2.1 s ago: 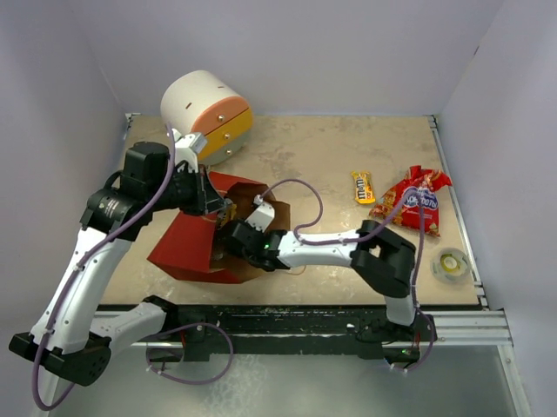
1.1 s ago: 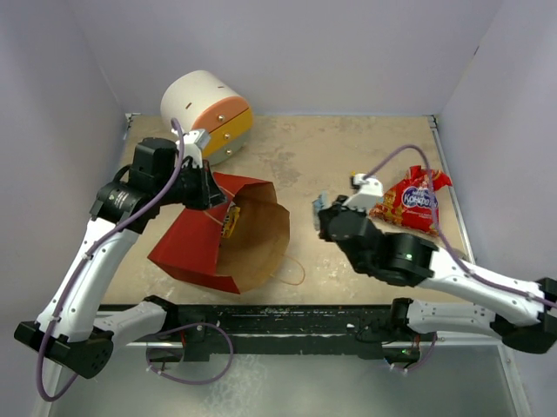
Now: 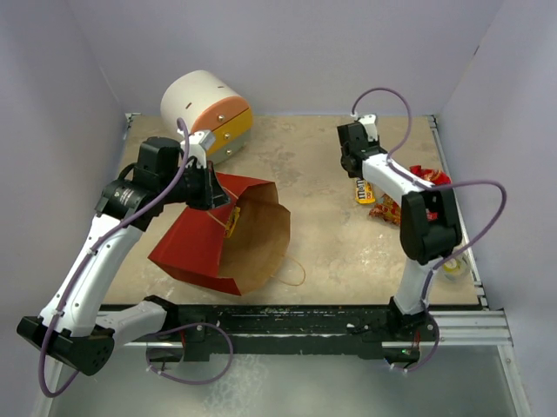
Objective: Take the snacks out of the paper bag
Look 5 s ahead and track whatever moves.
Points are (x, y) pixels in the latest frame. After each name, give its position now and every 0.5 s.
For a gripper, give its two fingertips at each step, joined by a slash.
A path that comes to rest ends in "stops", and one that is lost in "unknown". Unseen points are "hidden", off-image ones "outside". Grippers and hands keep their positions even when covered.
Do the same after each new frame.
yellow M&M's packet: (232, 222) (231, 222) (231, 222) (232, 221) (234, 218) hidden hidden hidden (228, 211) (235, 212) (249, 215)
robot's right gripper: (379, 163)/(379, 163) (361, 164)/(373, 163) (338, 186)/(362, 185) (258, 235)/(280, 233) (228, 231)/(246, 233) (209, 224)/(228, 227) (217, 221)/(234, 226) (226, 226)/(242, 233) (229, 227)/(234, 229) (234, 220)/(234, 220) (255, 223)/(255, 223)

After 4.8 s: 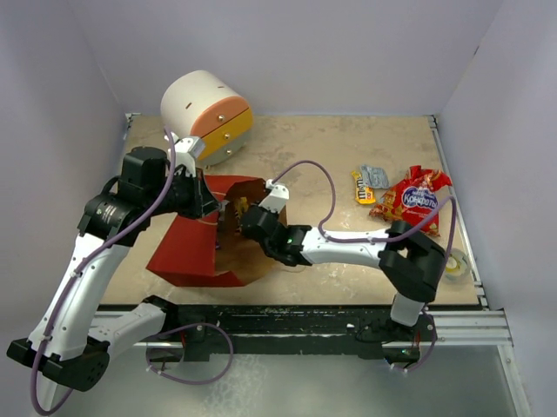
red paper bag: (219, 233) (219, 235) (221, 235) (221, 236) (221, 237) (221, 237) (222, 237) (226, 233) (232, 220) (228, 226) (226, 228)
yellow M&M's packet: (242, 214) (258, 216) (319, 192) (359, 189) (372, 191) hidden (375, 192) stops
brown and white snack packet: (222, 210) hidden hidden hidden hidden hidden hidden hidden (243, 198) (246, 205) (247, 205)
purple-brown M&M's packet: (217, 239) hidden hidden hidden hidden hidden hidden hidden (229, 212) (227, 218) (229, 220)
robot's left gripper: (221, 204)/(221, 204) (223, 205)/(223, 205) (227, 199)/(227, 199) (229, 198)/(229, 198) (231, 188)/(231, 188) (229, 191)/(229, 191) (229, 193)/(229, 193) (239, 176)/(239, 176) (245, 171)/(245, 171) (231, 194)/(231, 194) (233, 194)/(233, 194)
robot's right gripper: (245, 218)/(245, 218) (265, 219)/(265, 219) (324, 197)/(324, 197) (377, 177)/(377, 177) (377, 184)/(382, 185) (330, 191)/(352, 191) (277, 248)/(291, 249) (278, 244)/(278, 244) (280, 244)/(280, 244) (295, 244)/(310, 241) (257, 243)/(268, 225)

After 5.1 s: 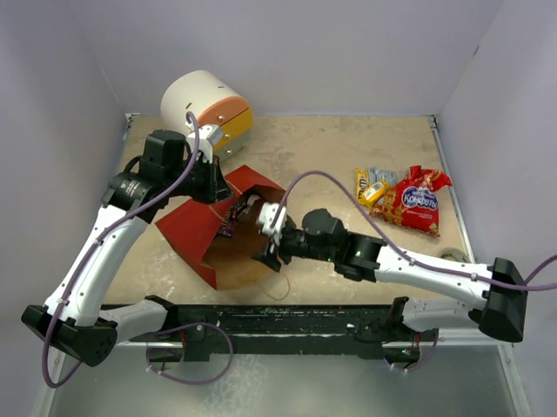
brown and white snack packet: (247, 205) (245, 207) hidden hidden hidden hidden (270, 227) (329, 170) hidden hidden (367, 180)
robot's left gripper: (234, 193)/(234, 193) (236, 189)/(236, 189) (237, 189)/(237, 189) (239, 185)/(239, 185) (237, 186)/(237, 186) (236, 182)/(236, 182) (232, 186)/(232, 186) stops
robot's right gripper: (251, 254)/(258, 232) (246, 245)/(242, 221) (248, 224)/(243, 207) (240, 215)/(235, 199) (241, 206)/(241, 206) (239, 227)/(239, 227) (273, 233)/(273, 233) (351, 158)/(351, 158) (371, 158)/(371, 158) (374, 162)/(380, 161) (335, 176)/(358, 175)

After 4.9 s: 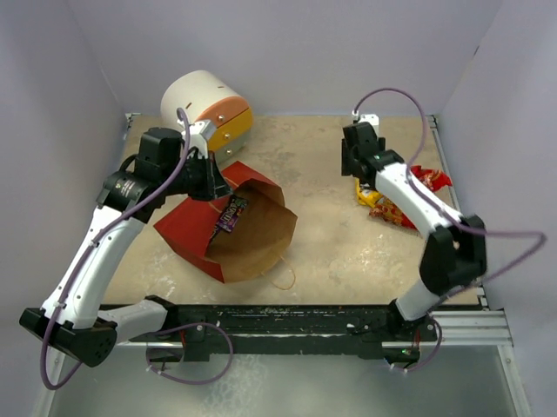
purple-brown M&M's packet: (231, 214) (231, 216) (231, 218) (234, 218) (235, 217) (233, 215) (236, 232) (257, 247) (300, 213) (345, 177) (369, 167)
purple-brown M&M's packet: (214, 230) (212, 232) (210, 233) (206, 234) (204, 235) (203, 235) (207, 232) (208, 231) (210, 231) (212, 232) (215, 230)
robot's right gripper: (352, 168)/(372, 168) (272, 241)/(292, 231) (223, 270)/(231, 243) (220, 249)/(228, 228) (213, 231)/(224, 212) (223, 225)/(224, 224) (229, 245)/(229, 244) (257, 266)/(257, 265) (298, 195)/(299, 194) (352, 160)/(353, 160) (370, 155)/(371, 155)

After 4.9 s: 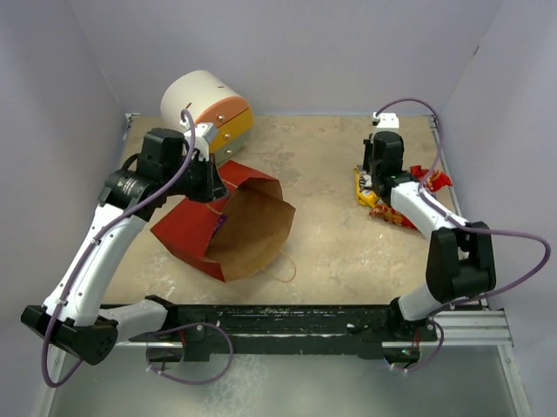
red paper bag: (225, 222) (226, 221) (226, 222) (223, 226) (220, 230) (221, 231) (218, 232) (216, 235) (219, 233) stops
purple-brown M&M's packet: (369, 167) hidden hidden hidden (381, 169) stops
purple-brown M&M's packet: (215, 230) hidden hidden hidden (213, 233) (209, 233) (204, 234) (207, 231) (211, 225) (215, 229) (214, 234)
robot's left gripper: (229, 192)/(229, 192) (236, 192)/(236, 192) (239, 192)/(239, 192) (234, 199)/(234, 199) (225, 203)/(225, 203) (224, 203)/(224, 203) (221, 203)/(221, 203) (230, 192)/(230, 192) (232, 193)/(232, 193) (220, 197)/(220, 197) (220, 192)/(220, 192)
robot's right gripper: (371, 154)/(372, 154) (363, 164)/(364, 164) (359, 175)/(372, 173) (301, 232)/(310, 226) (246, 275)/(251, 258) (214, 267)/(213, 248) (211, 253)/(210, 235) (201, 250)/(200, 231) (198, 241)/(198, 235) (210, 239)/(210, 239) (221, 249)/(221, 249)

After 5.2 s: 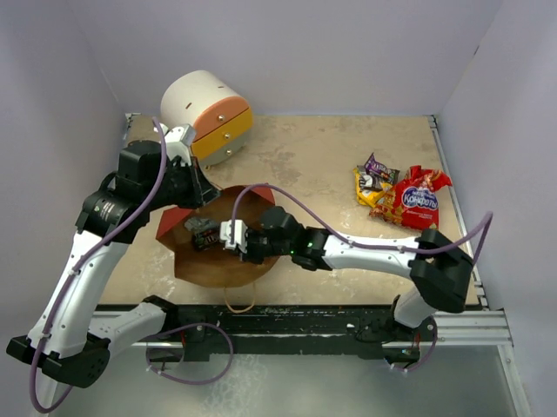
purple-brown M&M's packet: (213, 236) (216, 235) (216, 234) (215, 237) (213, 243) (212, 244) hidden (199, 240) (209, 243) (231, 240) (261, 218)
grey foil packet: (199, 226) (200, 225) (200, 225) (199, 226) (198, 229) (198, 228) hidden hidden (193, 238) (203, 240) (204, 239)
robot's right gripper: (228, 253)/(228, 253) (250, 248)/(250, 248) (283, 215)/(283, 215) (244, 229)/(244, 229) (217, 248)/(217, 243) (201, 246)/(206, 226) (202, 252)/(209, 232) (205, 238)/(207, 234) (214, 235)/(214, 235) (228, 245)/(228, 245) (256, 229)/(256, 229)

